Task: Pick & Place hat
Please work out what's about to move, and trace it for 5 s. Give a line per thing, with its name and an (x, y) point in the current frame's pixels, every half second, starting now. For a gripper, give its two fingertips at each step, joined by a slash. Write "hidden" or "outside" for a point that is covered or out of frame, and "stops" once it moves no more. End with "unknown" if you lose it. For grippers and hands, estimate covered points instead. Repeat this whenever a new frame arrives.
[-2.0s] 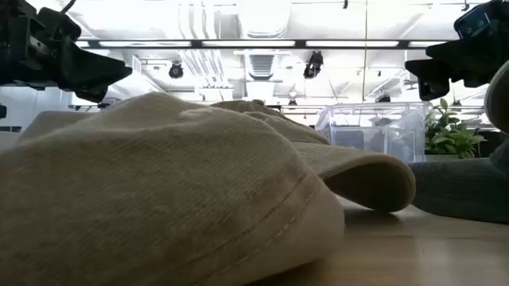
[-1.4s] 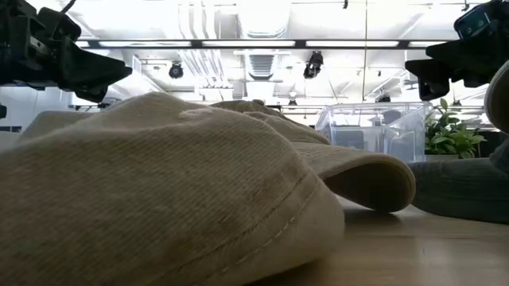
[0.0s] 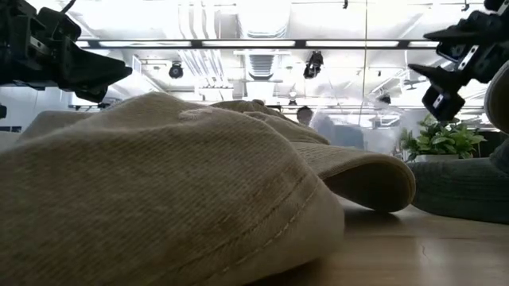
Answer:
dark green cap: (477, 187) (477, 187) (477, 187) (477, 187) (475, 179) (476, 178) (480, 187) (487, 177) (495, 167) (503, 157) (428, 117)
tan cap: (290, 156) (290, 156) (290, 156) (290, 156) (290, 156) (290, 157) (290, 158) (290, 159) (290, 160) (290, 160) (278, 161)
clear plastic bin: (355, 146) (326, 149) stops
robot's right gripper: (424, 40)/(410, 65) (411, 33)/(401, 59) (437, 50)/(428, 82) (446, 116)/(419, 136) (438, 163)/(406, 179) (395, 150)/(366, 166) (437, 164)/(409, 186) (490, 150)/(461, 178) (507, 122)/(488, 147) outside (408, 104)/(408, 104)

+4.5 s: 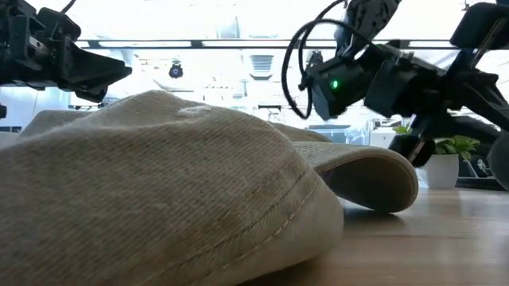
dark green cap: (503, 157) (428, 117) (354, 77) (330, 74) (338, 102) (337, 146) (343, 152) stops
tan cap: (290, 160) (278, 161) (266, 162) (261, 162) stops
robot's left gripper: (129, 77)/(124, 73) (129, 77)/(124, 73) (129, 77)/(124, 73) (129, 77)/(124, 73) (129, 77)/(124, 73) (129, 77)/(124, 73) (129, 77)/(124, 73) (129, 77)/(124, 73) (127, 39)/(121, 27) (129, 30)/(125, 17) (143, 17)/(141, 6)
robot's right gripper: outside (408, 104)/(408, 104) (366, 7)/(366, 7) (365, 1)/(365, 1) (344, 72)/(344, 72) (339, 114)/(340, 114) (333, 84)/(341, 87) (369, 40)/(367, 52) (376, 55)/(377, 67) (405, 63)/(406, 76) (429, 106)/(433, 120)

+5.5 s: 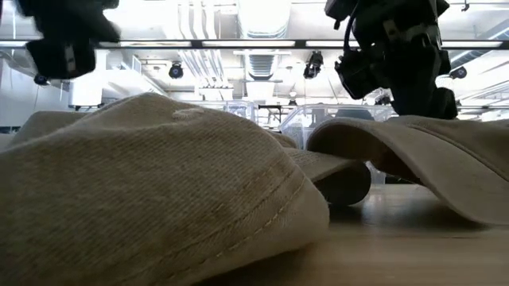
tan cap: (441, 165) (428, 164) (432, 168) (435, 170) (415, 138) (398, 91) (334, 36) (248, 14) (211, 63) (212, 104) (221, 133)
tan cap: (261, 162) (247, 161) (247, 161) (242, 161) (241, 161) (238, 161) (224, 159) stops
tan cap: (143, 193) (123, 191) (123, 191) (127, 191) (126, 191) (123, 190) (111, 189) stops
robot's left gripper: (117, 37)/(116, 34) (185, 79)/(185, 77) (302, 58)/(306, 63) (316, 131)/(320, 151) (350, 91)/(358, 102) (341, 74)/(341, 75) outside outside (191, 33)/(191, 33) (192, 74)/(192, 74) (205, 111)/(210, 113)
robot's right gripper: (411, 133)/(417, 144) (404, 154)/(409, 164) (420, 162)/(422, 172) (415, 160)/(417, 171) (403, 142)/(405, 157) (387, 85)/(387, 103) (373, 1)/(372, 15) (384, 23)/(384, 34) (383, 34)/(384, 44) (384, 52)/(387, 61) (384, 53)/(387, 62)

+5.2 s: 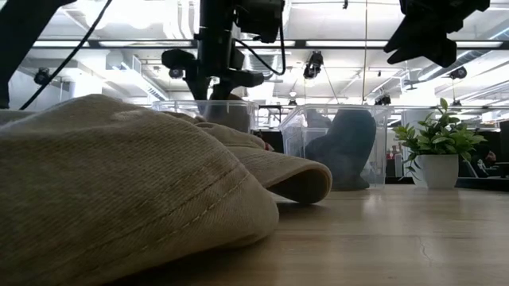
tan cap: (224, 159) (224, 159) (224, 159) (225, 159) (227, 159) (203, 141) (178, 48) (227, 66) (217, 106) (208, 138) (203, 139)
robot's left gripper: (205, 111)/(216, 114) (212, 60)/(225, 58) (201, 37)/(201, 28) (142, 100)/(129, 104) (140, 147)/(126, 155) (159, 136)/(145, 139) outside outside outside outside outside
robot's right gripper: (385, 53)/(388, 62) (396, 55)/(398, 65) (416, 56)/(419, 77) (381, 116)/(408, 161) (292, 149)/(320, 194) (262, 123)/(272, 143) outside (260, 13)/(260, 13) (224, 93)/(224, 93) (202, 111)/(211, 116) (210, 39)/(225, 48)

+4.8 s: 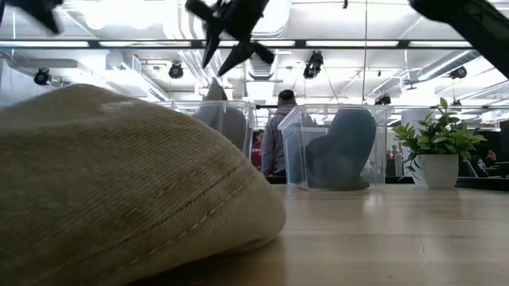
tan cap: (113, 185) (113, 185) (115, 183) (118, 180) (101, 164) (139, 77) (188, 73) (222, 79) (232, 78) (258, 65) (270, 62)
robot's left gripper: (55, 26)/(43, 5) outside outside (37, 133)/(52, 96) (85, 86)/(89, 73) outside outside outside outside outside outside
robot's right gripper: (204, 68)/(217, 75) (221, 2)/(238, 19) (167, 98)/(202, 124) (151, 155)/(186, 185) (134, 113)/(164, 144) outside/(220, 7) outside outside outside outside outside

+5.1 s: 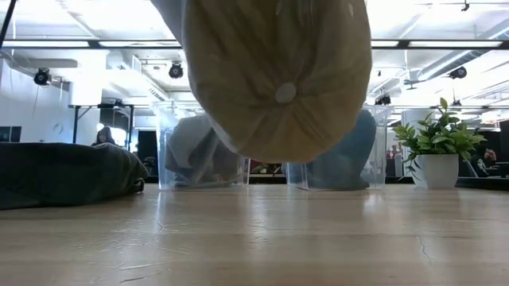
tan cap: (203, 139) (203, 139) (203, 139) (203, 139) (203, 139) (202, 140) (201, 141) (200, 144) (197, 147) stops
tan cap: (272, 62) (278, 61) (277, 44) (272, 28) (260, 31) (231, 49) (201, 66) (196, 99) (197, 123) (198, 132) (199, 130)
robot's left gripper: outside outside outside outside outside outside (161, 2)/(161, 2) (184, 68)/(185, 68) (196, 107)/(196, 107) (196, 105)/(199, 107) (192, 43)/(201, 43)
robot's right gripper: outside outside outside outside outside outside (256, 27)/(262, 25) (288, 49)/(296, 48) (289, 45)/(297, 45) (291, 41)/(299, 41) (290, 40)/(298, 40)

